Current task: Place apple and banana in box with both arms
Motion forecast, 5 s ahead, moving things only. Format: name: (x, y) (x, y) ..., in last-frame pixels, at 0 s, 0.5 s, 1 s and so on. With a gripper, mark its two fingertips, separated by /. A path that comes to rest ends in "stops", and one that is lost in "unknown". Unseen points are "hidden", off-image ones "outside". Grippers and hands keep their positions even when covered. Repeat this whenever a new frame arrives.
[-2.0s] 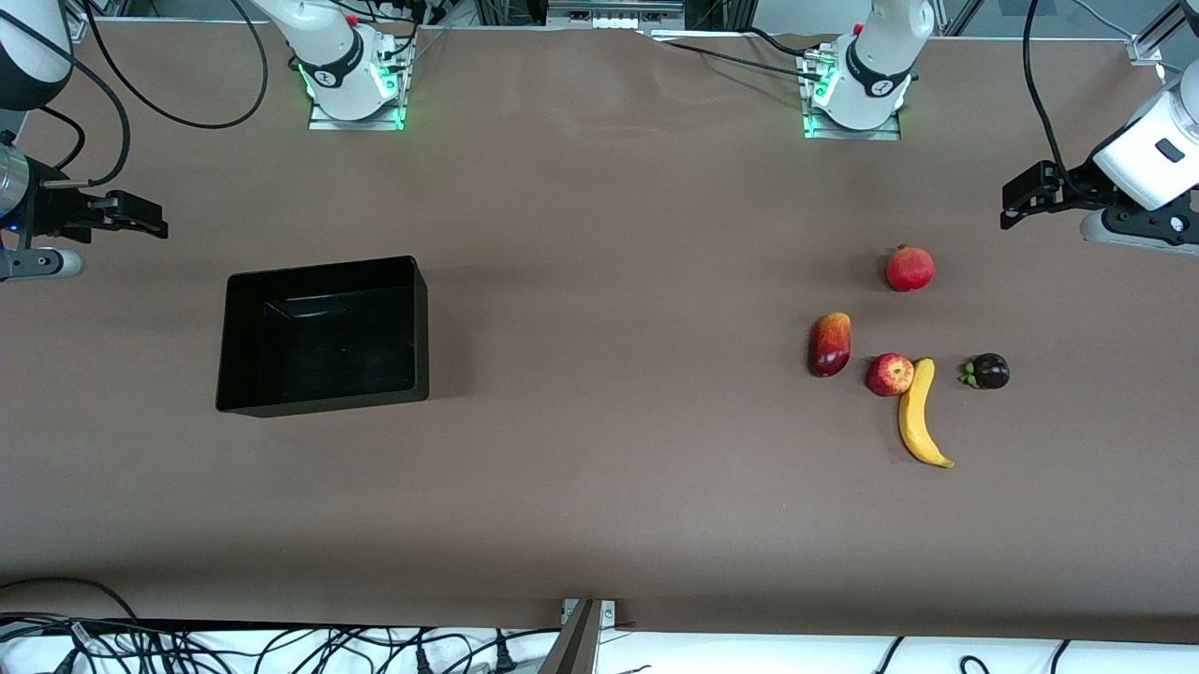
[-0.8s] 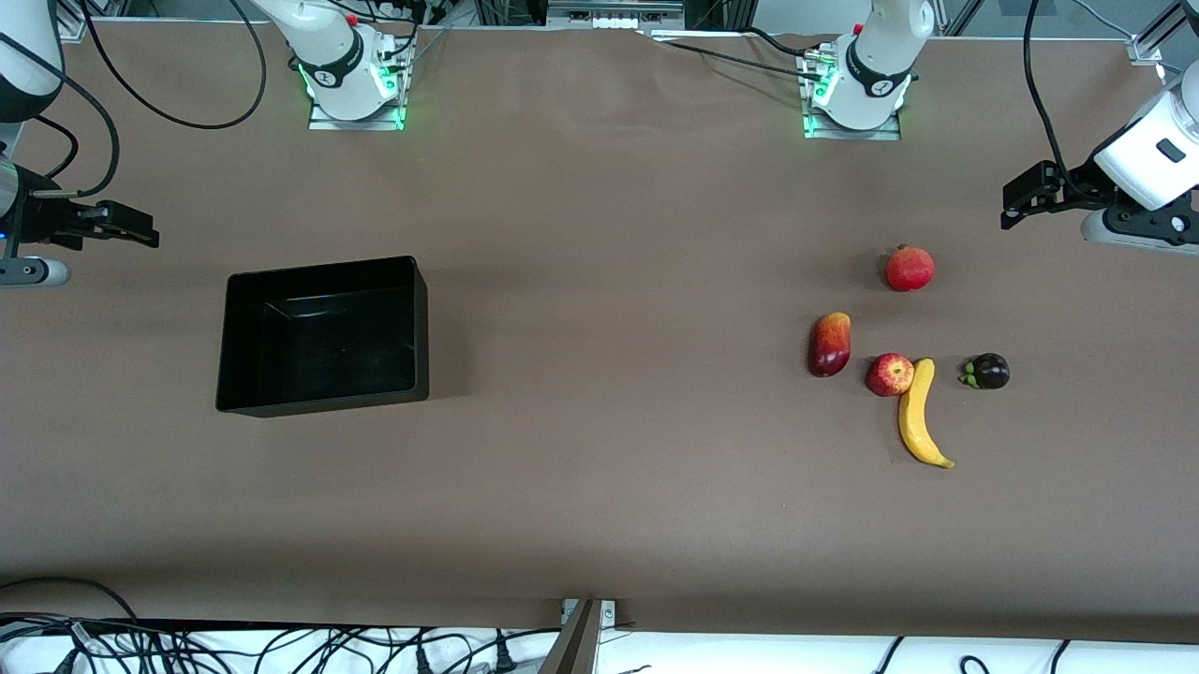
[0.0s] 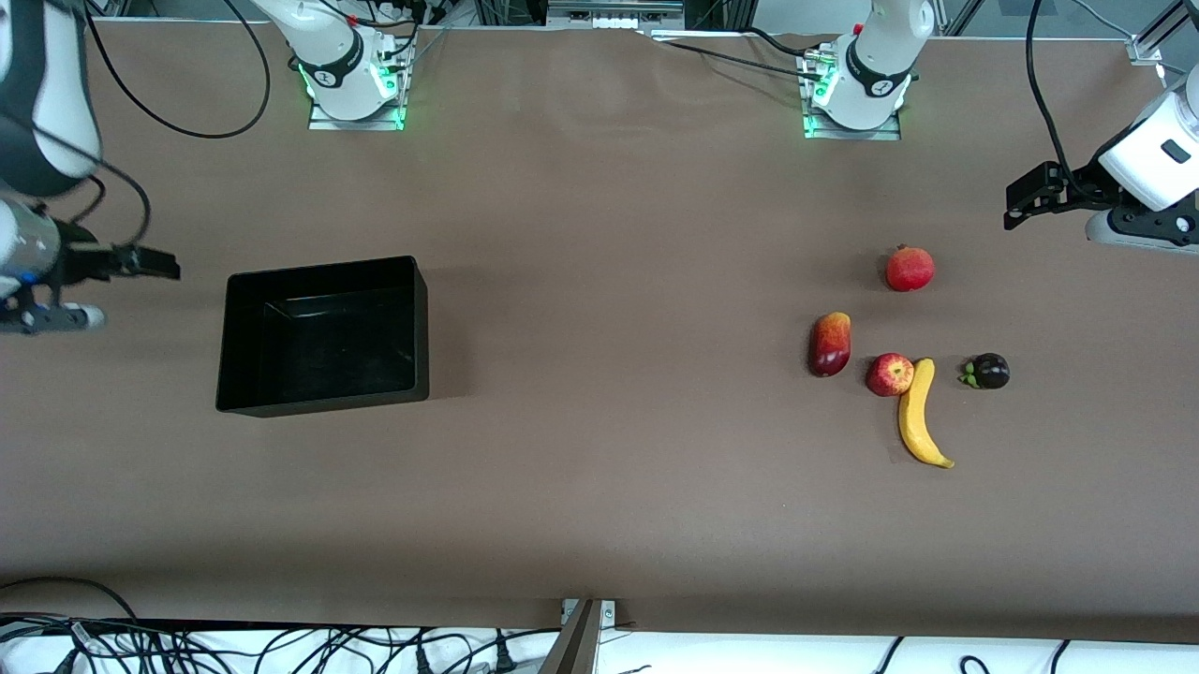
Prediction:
black box: (322, 337) (322, 337) (322, 337) (316, 345) (338, 358) (457, 360) (605, 341) (673, 320) (684, 315) stops
robot's left gripper: (1009, 224)/(1084, 234) (1008, 224)/(1083, 234) (1008, 224)/(1083, 234) (1008, 224)/(1083, 234) (1013, 224)/(1087, 234) (1016, 226)/(1090, 235) (1013, 230)/(1085, 239) (1006, 238)/(1076, 247) (983, 284)/(1047, 294) (908, 348)/(962, 357) (868, 359)/(919, 376)
robot's right gripper: (111, 274)/(175, 272) (177, 321)/(231, 319) (206, 324)/(249, 324) (233, 326)/(238, 326) (252, 332)/(254, 332) (349, 329)/(352, 329) (523, 296)/(526, 296) (588, 288)/(591, 288) (587, 298)/(606, 298) (451, 297)/(511, 299) (252, 296)/(319, 301)

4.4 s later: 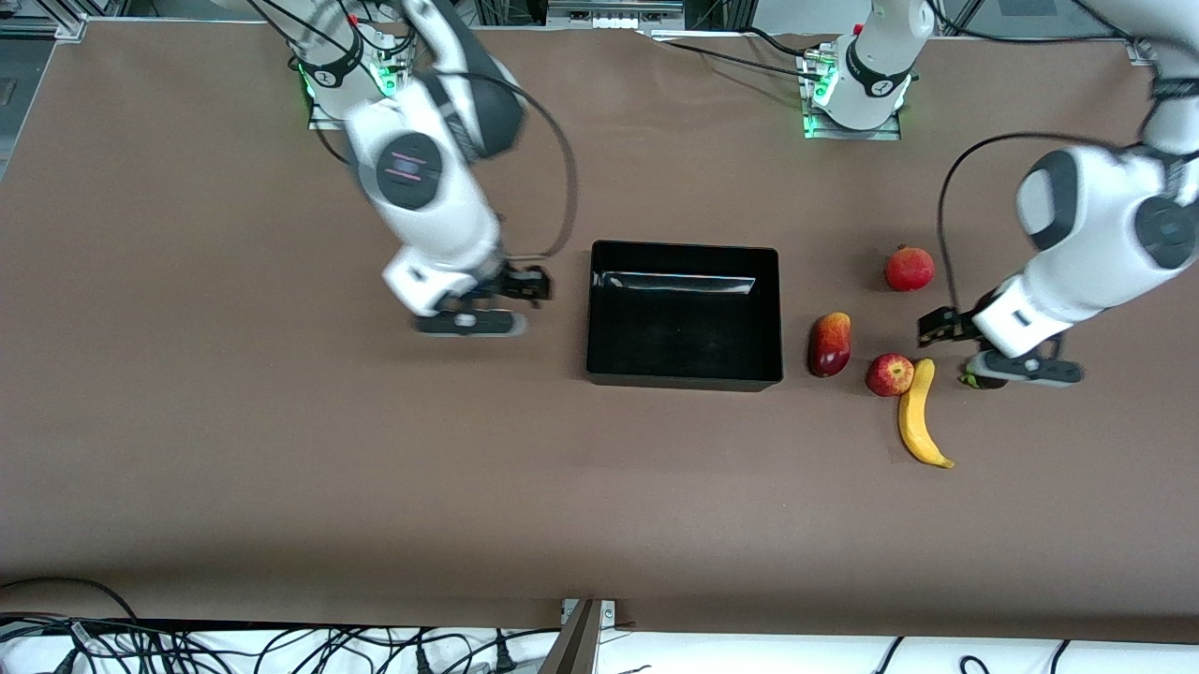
red apple: (890, 374) (886, 374) (883, 374) (881, 374) (871, 369) (794, 339) (671, 300) hidden hidden hidden hidden
robot's left gripper: (919, 343)/(974, 352) (867, 359)/(918, 374) (863, 359)/(910, 384) (857, 359)/(898, 383) (874, 371)/(905, 388) (768, 324)/(803, 337) (642, 291)/(676, 297) (616, 299)/(648, 304) (637, 314)/(687, 318) (810, 371)/(862, 382) (897, 385)/(946, 401)
robot's right gripper: (474, 301)/(531, 302) (279, 296)/(345, 302) (149, 272)/(217, 276) (99, 243)/(169, 250) (99, 235)/(167, 243) stops

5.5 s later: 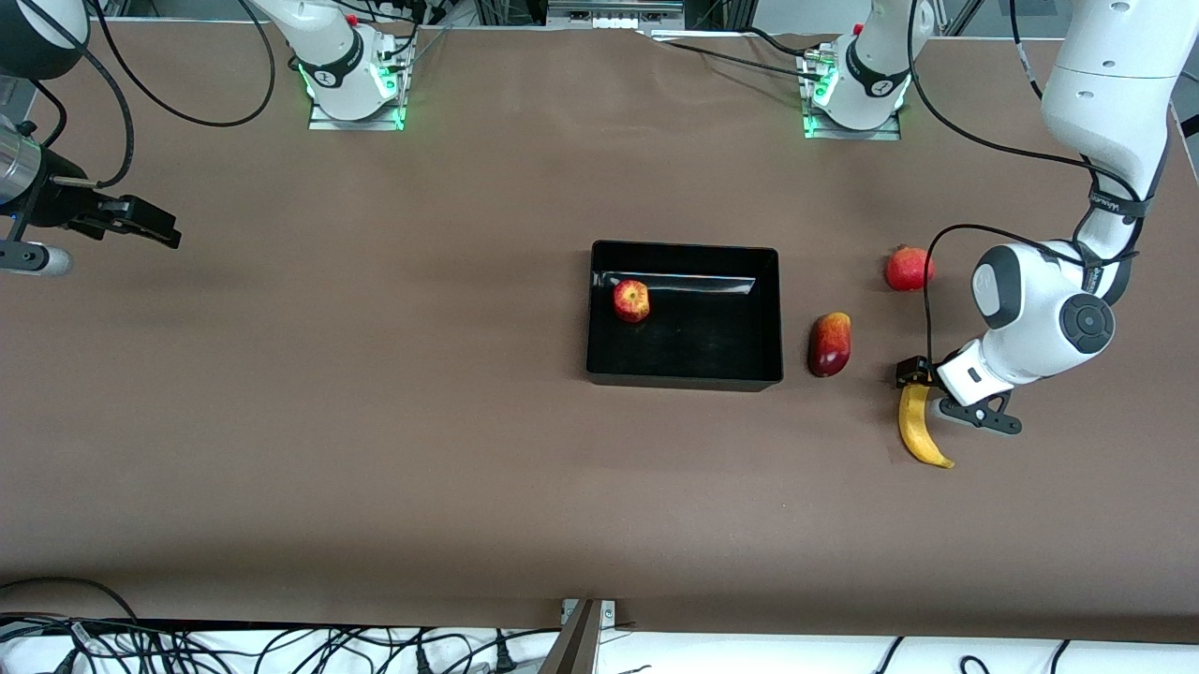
yellow banana: (918, 414) (917, 419) (898, 414) (828, 379) (757, 344) (699, 315) (694, 304) (701, 293) stops
robot's left gripper: (898, 384)/(945, 398) (895, 382)/(927, 393) (901, 393)/(918, 403) (778, 341)/(792, 358) (717, 292)/(726, 309) (719, 275)/(728, 291) (717, 267)/(729, 283) (739, 266)/(774, 307) (935, 269)/(998, 308) (1001, 221)/(1077, 233) (995, 223)/(1070, 227)

